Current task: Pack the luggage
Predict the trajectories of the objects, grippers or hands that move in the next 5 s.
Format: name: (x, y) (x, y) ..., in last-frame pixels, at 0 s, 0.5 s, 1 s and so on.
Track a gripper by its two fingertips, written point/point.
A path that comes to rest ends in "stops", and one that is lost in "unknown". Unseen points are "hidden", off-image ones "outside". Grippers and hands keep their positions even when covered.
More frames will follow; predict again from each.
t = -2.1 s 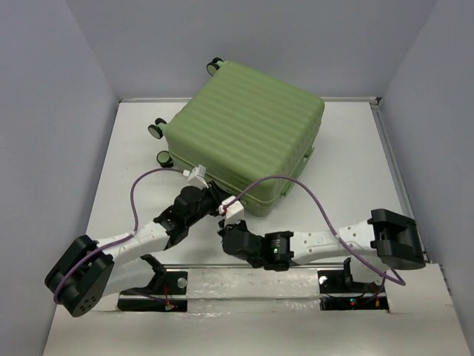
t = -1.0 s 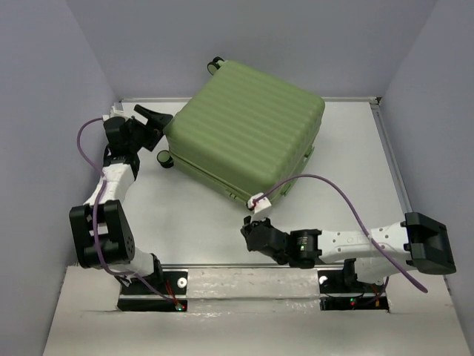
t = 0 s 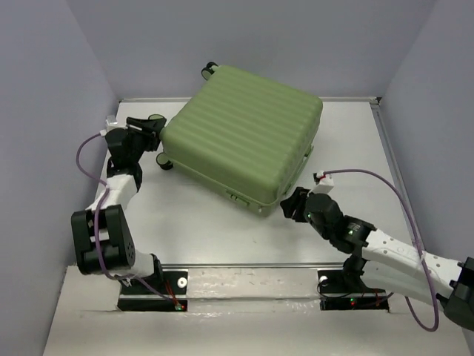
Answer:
green hard-shell suitcase: (240, 138) (230, 145) (228, 143) (227, 142) (227, 139) (231, 139) (233, 139) (233, 139) (234, 138) (239, 139) (245, 140)
robot's left gripper: (162, 130)/(163, 119) (154, 164)/(155, 155) (153, 166)/(156, 155) (155, 166)/(158, 156) (152, 164)/(156, 154) (158, 166)/(162, 156) (161, 166)/(165, 156) (161, 167)/(166, 157) (163, 167)/(168, 157) (167, 170)/(173, 160) (183, 175)/(189, 167)
robot's right gripper: (280, 203)/(291, 204) (287, 175)/(295, 176) (303, 161)/(303, 161) (285, 195)/(292, 193) (277, 190)/(283, 188) (276, 198)/(283, 195) (283, 194)/(291, 193) (283, 189)/(290, 188) (283, 189)/(283, 189) (222, 203)/(222, 203) (204, 211)/(204, 211)

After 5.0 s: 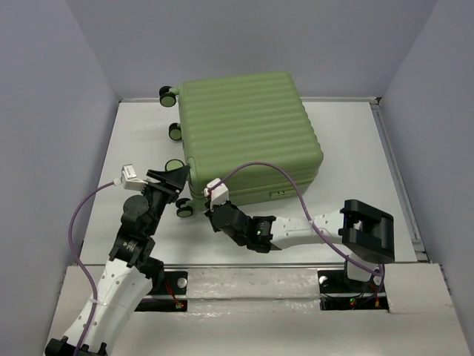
green hard-shell suitcase: (245, 139) (244, 141) (250, 144) (253, 140) (244, 130) (243, 129) (243, 129) (249, 130) (253, 131) stops
robot's left gripper: (182, 175)/(188, 167) (182, 183)/(190, 175) (202, 190)/(212, 188) (230, 201)/(240, 203) (256, 201)/(256, 201) (192, 169)/(214, 170) (227, 178)/(241, 184) (253, 183)/(263, 188) (263, 185)/(273, 187) stops
robot's right gripper: (205, 210)/(205, 210) (191, 218)/(191, 217) (268, 197)/(268, 197) (304, 165)/(304, 165) (296, 151)/(304, 151) (284, 187)/(295, 186) (272, 197)/(283, 194) (262, 202)/(269, 199) (273, 202)/(281, 200) (267, 199)/(274, 196) (267, 199)/(267, 199)

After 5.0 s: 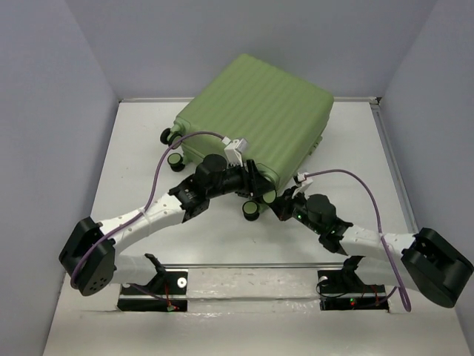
green hard-shell suitcase: (253, 131) (258, 131) (260, 131) (265, 131) (266, 131) (266, 131) (266, 131) (255, 129) (233, 125) stops
robot's left gripper: (266, 185)/(275, 186) (279, 187)/(287, 185) (290, 184)/(298, 181) (298, 186)/(318, 185) (172, 124)/(198, 123) (179, 160)/(205, 161) (190, 161)/(204, 162) (191, 164)/(205, 165) (193, 183)/(207, 182) (203, 185)/(214, 181) (206, 185)/(216, 180)
robot's right gripper: (267, 199)/(267, 199) (271, 202)/(271, 202) (239, 206)/(239, 206) (238, 203)/(240, 202) (240, 217)/(260, 210) (245, 204)/(270, 197) (298, 146)/(324, 151) (299, 126)/(320, 133) (268, 96)/(283, 101) (274, 105)/(287, 98) (292, 195)/(293, 195)

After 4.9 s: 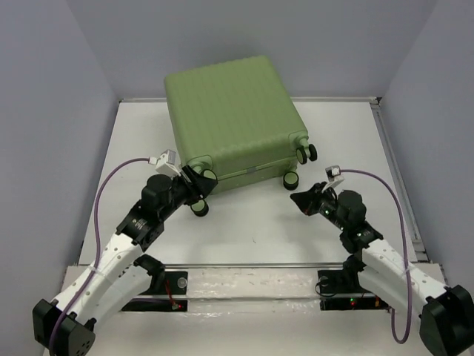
robot's left gripper: (206, 185)/(216, 180) (205, 186)/(215, 182) (205, 190)/(214, 186) (206, 191)/(215, 186) (220, 191)/(228, 185) (220, 189)/(228, 183) (225, 191)/(231, 185) (222, 189)/(230, 182) (210, 185)/(220, 178) (197, 194)/(202, 192) (204, 201)/(212, 199)
robot's right gripper: (290, 193)/(290, 193) (287, 170)/(294, 170) (285, 168)/(290, 168) (283, 170)/(283, 170) (217, 199)/(217, 199) (196, 202)/(196, 202) (216, 227)/(232, 215) (210, 195)/(229, 183) (205, 186)/(216, 180) (211, 186)/(225, 179) (213, 186)/(226, 179)

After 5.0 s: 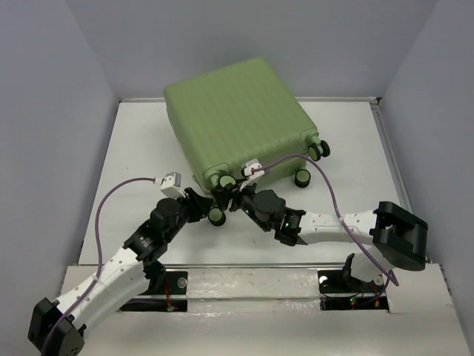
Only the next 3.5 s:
green hard-shell suitcase: (240, 128) (240, 128) (240, 128) (241, 127) (242, 133) (242, 138) (237, 142) (236, 142)
robot's left gripper: (203, 201)/(211, 199) (206, 197)/(211, 197) (206, 195)/(216, 195) (213, 194)/(213, 194) (207, 195)/(207, 195) (181, 188)/(195, 182) (147, 176)/(168, 169) (136, 182)/(155, 186)
robot's right gripper: (213, 186)/(226, 179) (212, 186)/(226, 180) (212, 186)/(226, 180) (214, 185)/(228, 179) (233, 198)/(246, 191) (227, 203)/(240, 195) (196, 213)/(219, 197) (294, 184)/(311, 173)

